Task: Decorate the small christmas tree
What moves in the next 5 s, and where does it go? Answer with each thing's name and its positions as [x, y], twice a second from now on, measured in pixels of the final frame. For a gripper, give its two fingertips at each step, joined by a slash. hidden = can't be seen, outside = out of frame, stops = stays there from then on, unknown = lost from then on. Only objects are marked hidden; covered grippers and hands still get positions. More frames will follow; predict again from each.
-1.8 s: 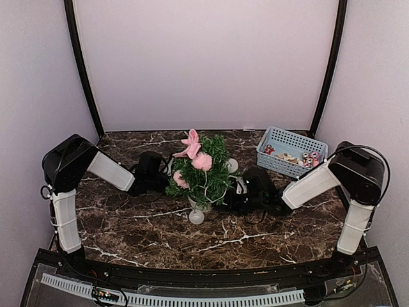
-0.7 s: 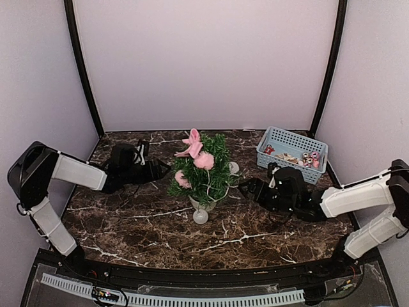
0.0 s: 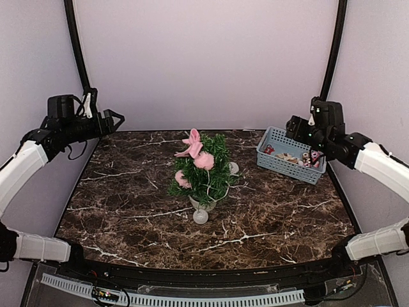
shiny gold bauble: [306, 157] [306, 157] [306, 157] [307, 158] [310, 155] [296, 145] [277, 137] [243, 147] [223, 156] [222, 168] [226, 167]
robot's left gripper: [108, 124]/[124, 119] [92, 140]/[111, 138] [91, 141]/[110, 140] [91, 141]/[110, 140] [91, 141]/[110, 140] [95, 141]/[112, 141] [120, 143]/[133, 148] [152, 155]/[161, 162] [181, 169]/[188, 179] [186, 173]/[194, 183] [185, 171]/[194, 181]
robot's right gripper: [288, 124]/[309, 132] [304, 146]/[319, 149] [299, 150]/[311, 151] [301, 156]/[311, 157] [305, 149]/[313, 149] [302, 124]/[310, 126] [271, 135]/[278, 136] [239, 145]/[244, 145] [219, 160]/[223, 158] [217, 168]/[222, 168] [222, 168]/[228, 168]

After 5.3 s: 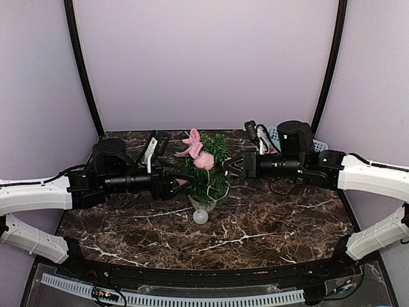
shiny gold bauble: [229, 167] [231, 170] [234, 172] [236, 175] [239, 181] [235, 191] [228, 203] [230, 203] stops
robot's left gripper: [185, 171]/[194, 180] [184, 169]/[193, 179] [184, 169]/[193, 178] [183, 169]/[193, 178] [182, 167]/[191, 177] [181, 166]/[190, 176] [168, 161]/[181, 170] [135, 152]/[150, 152] [103, 145]/[116, 140] [89, 143]/[106, 141] [85, 143]/[103, 141]
robot's right gripper: [225, 165]/[231, 166] [228, 168]/[234, 169] [230, 171]/[237, 172] [233, 173]/[240, 174] [237, 179]/[244, 180] [235, 178]/[250, 180] [243, 169]/[262, 171] [274, 143]/[294, 147] [302, 143]/[319, 148] [310, 145]/[323, 149] [310, 151]/[321, 152]

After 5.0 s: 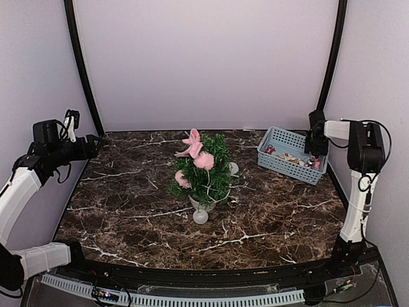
shiny red bauble: [314, 156] [315, 156] [313, 155] [312, 154] [314, 152] [313, 128] [292, 136] [261, 162] [249, 182] [246, 188] [236, 179]
robot's left gripper: [85, 143]/[103, 141] [86, 143]/[103, 141] [90, 144]/[105, 142] [93, 146]/[108, 143] [94, 147]/[109, 144] [100, 147]/[113, 146] [115, 148]/[126, 151] [120, 149]/[130, 153] [121, 149]/[132, 154] [122, 150]/[132, 154] [125, 151]/[135, 156]
robot's right gripper: [310, 151]/[321, 152] [310, 152]/[321, 153] [306, 153]/[319, 154] [305, 154]/[316, 156] [309, 151]/[318, 154] [309, 122]/[319, 125] [286, 127]/[294, 130] [252, 162]/[257, 164] [243, 178]/[247, 181] [246, 183]/[248, 187] [232, 183]/[235, 186]

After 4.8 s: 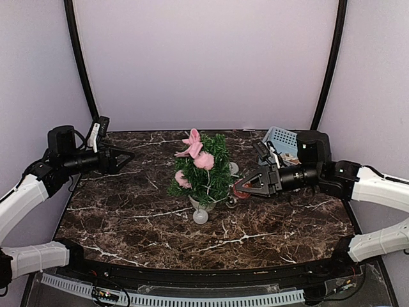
shiny red bauble: [242, 189] [224, 157] [226, 141] [227, 133] [231, 139] [234, 141] [236, 144] [235, 148] [234, 153] [238, 148] [241, 142]
robot's right gripper: [237, 188]/[239, 191] [219, 155]/[223, 158] [220, 139]/[224, 142] [222, 129]/[226, 133] [226, 136]/[229, 140] [228, 137]/[232, 142] [231, 141]/[235, 145] [229, 144]/[234, 149] [228, 149]/[234, 154] [230, 148]/[236, 153] [236, 138]/[241, 142]

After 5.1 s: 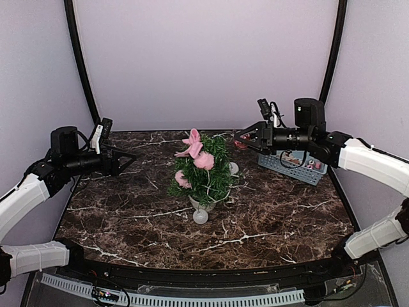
shiny red bauble: [242, 140] [238, 140] [238, 140] [238, 140] [238, 140] [237, 142] [235, 143] [235, 143] [235, 146] [236, 150] [235, 152]
robot's left gripper: [125, 152]/[136, 158] [148, 112]/[158, 118] [210, 126]/[218, 132] [211, 128]/[217, 133] [219, 135]/[222, 138] [221, 136]/[221, 136] [220, 136]/[220, 136] [218, 135]/[219, 135] [218, 140]/[219, 141] stops
robot's right gripper: [236, 137]/[240, 142] [232, 137]/[236, 141] [232, 137]/[236, 141] [232, 137]/[236, 142] [232, 137]/[236, 142] [231, 138]/[236, 142] [230, 140]/[235, 144] [228, 141]/[234, 145] [229, 144]/[234, 148] [230, 149]/[235, 152] [230, 147]/[237, 151]

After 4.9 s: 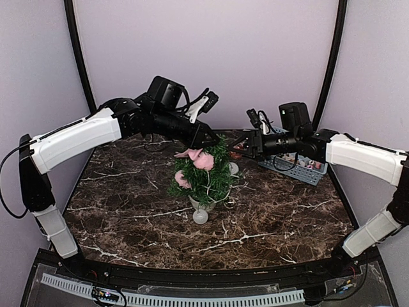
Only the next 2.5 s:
shiny red bauble: [236, 150] [224, 162] stops
robot's left gripper: [216, 140]/[219, 142] [215, 129]/[221, 133] [207, 107]/[222, 115] [151, 113]/[167, 113] [87, 159]/[104, 154] [84, 171]/[103, 169]
robot's right gripper: [230, 148]/[236, 152] [231, 144]/[242, 150] [244, 125]/[260, 130] [268, 126]/[289, 132] [312, 137]/[332, 146] [318, 158]/[340, 164]

